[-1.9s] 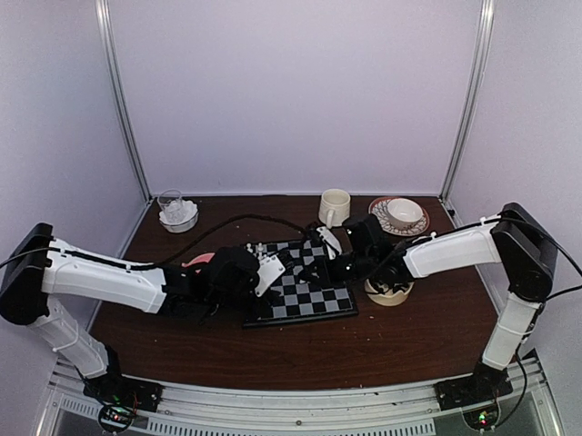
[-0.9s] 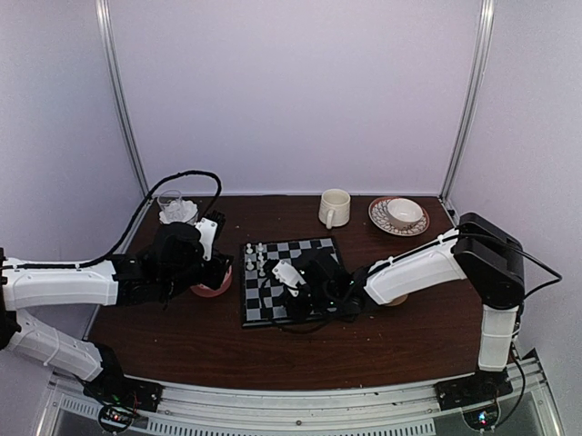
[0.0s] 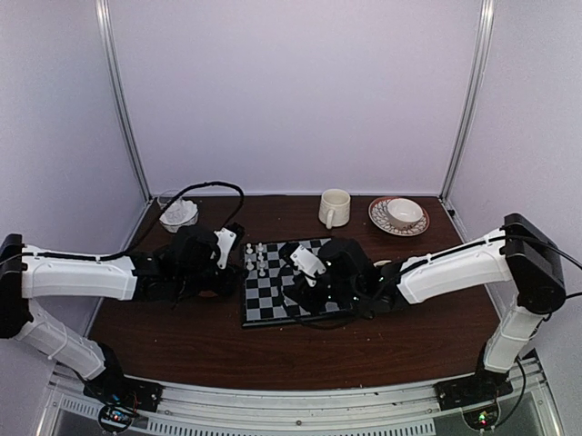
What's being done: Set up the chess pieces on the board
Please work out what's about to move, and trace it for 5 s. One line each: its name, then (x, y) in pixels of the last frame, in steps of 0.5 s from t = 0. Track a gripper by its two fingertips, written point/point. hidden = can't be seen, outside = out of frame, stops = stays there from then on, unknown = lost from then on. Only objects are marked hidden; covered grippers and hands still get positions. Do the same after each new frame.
left gripper: (240, 281)/(246, 272) (269, 301)/(276, 293) (279, 308)/(287, 299) (281, 307)/(288, 300) (282, 306)/(288, 301) (275, 301)/(280, 296) (267, 291)/(271, 287) (263, 286)/(268, 282) stops
right gripper: (286, 299)/(284, 290) (316, 281)/(312, 270) (328, 275)/(324, 263) stops

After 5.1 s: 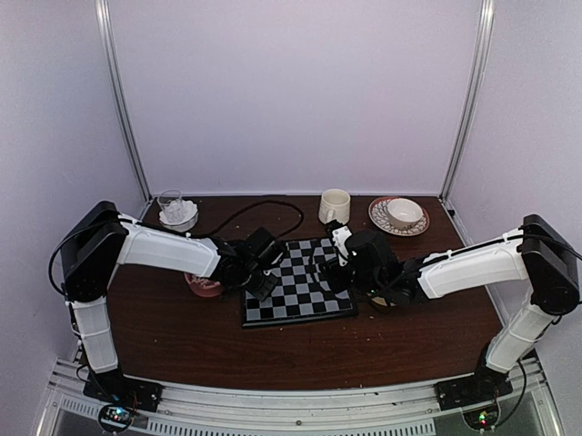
left gripper: (259, 286)/(270, 279) (239, 281)/(251, 277) (219, 275)/(232, 275) (209, 274)/(223, 274) (206, 278)/(220, 279) (205, 278)/(219, 279) (204, 277)/(218, 279) (203, 277)/(217, 279) (203, 278)/(217, 280) (202, 278)/(215, 279) (201, 277)/(213, 277)

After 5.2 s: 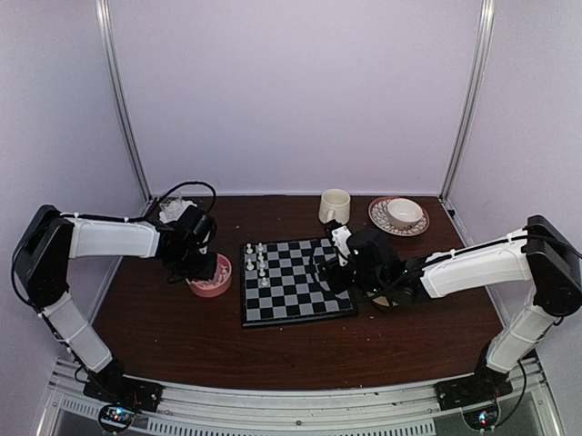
left gripper: (200, 277)/(212, 276) (201, 276)/(211, 271) (202, 275)/(210, 267) (204, 274)/(209, 262) (201, 274)/(206, 261) (194, 275)/(204, 268) (187, 271)/(197, 265) (188, 267)/(197, 262) (190, 267)/(199, 263) (193, 269)/(201, 265) (192, 274)/(201, 271)
right gripper: (324, 277)/(319, 265) (324, 279)/(319, 268) (324, 282)/(319, 271) (324, 284)/(319, 273) (333, 280)/(329, 269) (334, 278)/(330, 267) (334, 276)/(329, 264) stops

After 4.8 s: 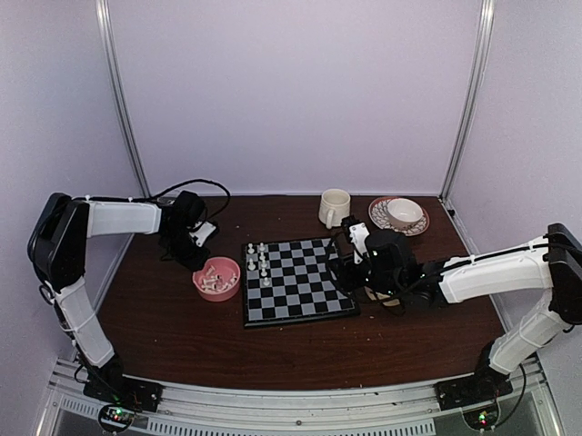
white chess piece: (233, 279) (230, 278) (231, 278) (233, 277) (234, 277) (233, 277) (229, 277) (220, 272) stops
left gripper: (195, 271)/(203, 266) (193, 281)/(202, 277) (195, 290)/(205, 285) (196, 288)/(205, 283) (198, 287)/(209, 282) (203, 289)/(214, 282) (201, 286)/(213, 279) (192, 279)/(202, 273) (190, 279)/(200, 272) (189, 270)/(197, 259) (195, 272)/(205, 262)

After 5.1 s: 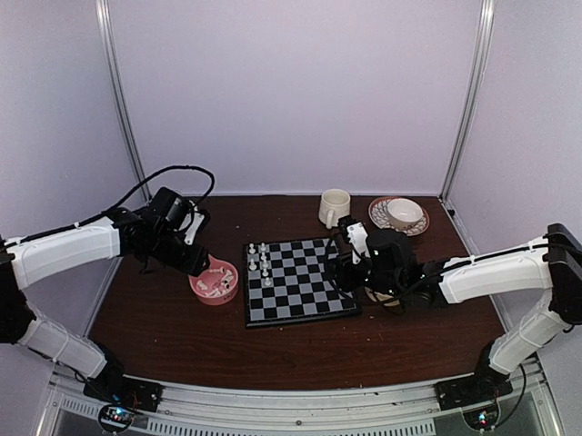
white chess piece: (222, 271) (222, 271) hidden hidden hidden (233, 249) (266, 251) (296, 255) (296, 260) hidden hidden
left gripper: (197, 274)/(208, 264) (204, 277)/(216, 269) (211, 277)/(222, 271) (216, 277)/(224, 272) (220, 269)/(226, 264) (225, 258)/(231, 251) (265, 260)/(266, 253) (298, 266)/(296, 258) (298, 272)/(297, 264) (302, 282)/(301, 274) (305, 287)/(304, 279)
right gripper: (330, 274)/(326, 263) (329, 274)/(326, 263) (329, 274)/(326, 263) (329, 274)/(326, 263) (328, 275)/(324, 263) (325, 275)/(322, 263) (318, 273)/(316, 263) (310, 277)/(314, 263) (305, 287)/(319, 260) (302, 295)/(303, 268) (299, 294)/(300, 271)

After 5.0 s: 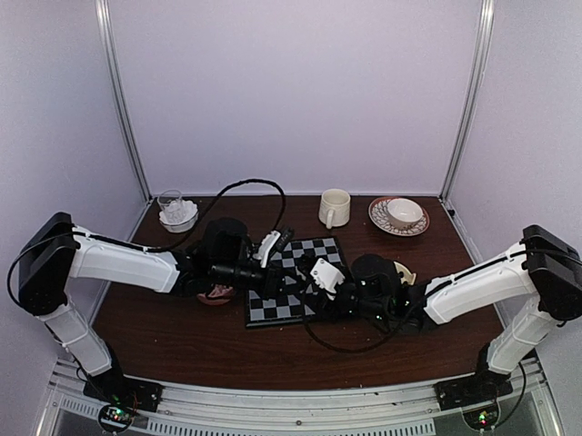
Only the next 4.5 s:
white chess piece: hidden hidden (302, 279) (301, 266) (296, 268) (286, 288) (279, 304) (281, 305) hidden hidden
left gripper: (306, 287)/(304, 279) (306, 286)/(306, 279) (299, 280)/(298, 272) (285, 278)/(281, 262) (273, 284)/(268, 259) (275, 301)/(271, 278) (277, 314)/(275, 297) (281, 315)/(280, 303) (288, 310)/(286, 302) (299, 297)/(297, 289)
right gripper: (299, 293)/(300, 272) (300, 288)/(301, 274) (301, 285)/(302, 276) (300, 275)/(304, 267) (296, 279)/(301, 270) (288, 299)/(290, 289) (282, 314)/(281, 303) (283, 315)/(281, 302) (287, 308)/(282, 295) (296, 298)/(291, 285)

